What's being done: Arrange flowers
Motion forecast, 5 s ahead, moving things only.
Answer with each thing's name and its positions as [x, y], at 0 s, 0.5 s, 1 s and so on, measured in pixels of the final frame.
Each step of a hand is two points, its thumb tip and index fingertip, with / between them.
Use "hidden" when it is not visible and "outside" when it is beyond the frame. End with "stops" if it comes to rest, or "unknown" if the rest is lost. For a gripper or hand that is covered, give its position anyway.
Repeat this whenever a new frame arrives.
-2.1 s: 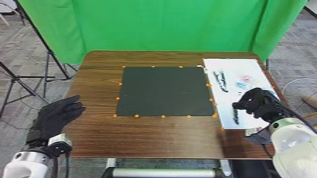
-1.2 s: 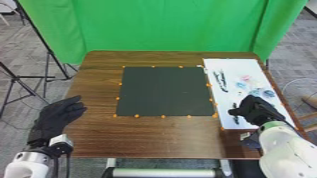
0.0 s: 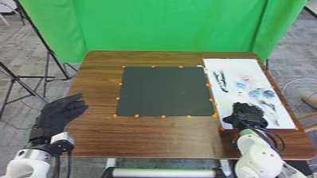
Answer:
single leafy green stem: [235, 114] [237, 114] [241, 114] [243, 114] [238, 113] [235, 97] hidden hidden hidden hidden hidden
left hand: [82, 94]/[88, 106] [82, 94]/[88, 106] [82, 94]/[88, 106] [82, 94]/[88, 106] [81, 94]/[87, 106] [80, 93]/[85, 105] [78, 92]/[84, 104] [77, 92]/[83, 104] [79, 90]/[84, 102] [82, 87]/[87, 99] [85, 84]/[90, 96]
right hand: [222, 120]/[234, 110] [229, 118]/[238, 112] [236, 118]/[242, 113] [237, 117]/[244, 113] [234, 116]/[240, 112] [232, 100]/[238, 96] [198, 97]/[202, 93] [155, 99]/[157, 94] [137, 102]/[139, 97] [137, 105]/[139, 99] [136, 108]/[138, 102]

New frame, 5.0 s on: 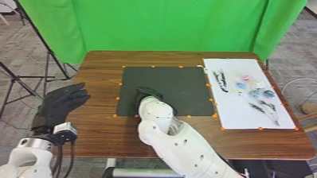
left hand: [85, 84]/[90, 96] [83, 85]/[89, 96] [73, 94]/[80, 106] [72, 97]/[78, 109] [73, 97]/[79, 110] [75, 96]/[81, 109] [76, 96]/[82, 109] [77, 96]/[82, 109] stops
right hand: [136, 108]/[138, 102] [134, 108]/[136, 101] [136, 85]/[139, 73] [214, 84]/[224, 80] [254, 93]/[267, 91] [268, 107]/[282, 105] [268, 114]/[282, 110] [267, 119]/[282, 113] [267, 119]/[281, 113] [266, 119]/[278, 114] [264, 117]/[273, 113]

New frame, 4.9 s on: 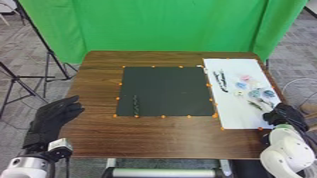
branched green sprig: [264, 108] [266, 109] [267, 108] [266, 106] [265, 106] [265, 106] [266, 106] [257, 104] [232, 100] [207, 95] [183, 96]
right hand: [263, 117]/[273, 113] [265, 117]/[274, 113] [265, 115]/[273, 111] [262, 110]/[271, 108] [264, 107]/[274, 106] [264, 108]/[273, 106] [263, 110]/[271, 107] [253, 110]/[260, 106] [230, 105]/[235, 100] [206, 99]/[211, 94] [182, 100]/[187, 95]

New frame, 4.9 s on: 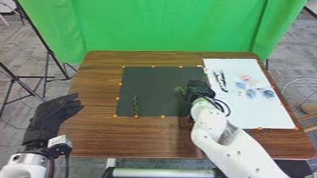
branched green sprig: [186, 95] [173, 99] [161, 101] [156, 103] stops
right hand: [185, 99]/[189, 94] [173, 103]/[176, 98] [162, 105]/[165, 100] [158, 106]/[161, 101] [155, 106]/[159, 100] [151, 104]/[158, 99] [149, 98]/[160, 92] [169, 88]/[181, 83] [206, 80]/[215, 75] [211, 83]/[220, 78] [217, 86]/[224, 81]

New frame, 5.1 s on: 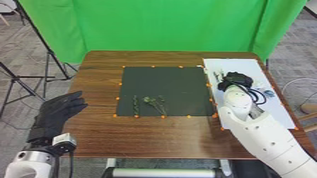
forked dark green stem: [221, 81] [221, 81] [222, 81] [223, 80] [225, 78] [225, 74] [206, 76] [196, 82] [192, 90] [187, 98] [185, 101]
right hand: [218, 87]/[225, 82] [213, 86]/[219, 81] [213, 85]/[219, 80] [216, 85]/[221, 80] [218, 83]/[223, 79] [217, 77]/[222, 73] [203, 80]/[208, 76] [195, 87]/[199, 83] [192, 97]/[196, 92] [188, 106]/[192, 101] [187, 104]/[194, 100]

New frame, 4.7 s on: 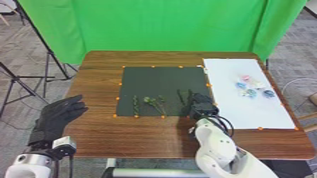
white flower head: [243, 93] [243, 93] [243, 93] hidden hidden hidden hidden hidden hidden hidden [186, 79]
right hand: [187, 110]/[191, 105] [187, 101]/[196, 96] [188, 91]/[202, 88] [208, 91]/[221, 87] [233, 93]/[244, 87] [236, 99]/[245, 92] [235, 101]/[243, 94] [237, 100]/[242, 93] [237, 97]/[241, 91] [234, 91]/[238, 86] [205, 83]/[207, 77]

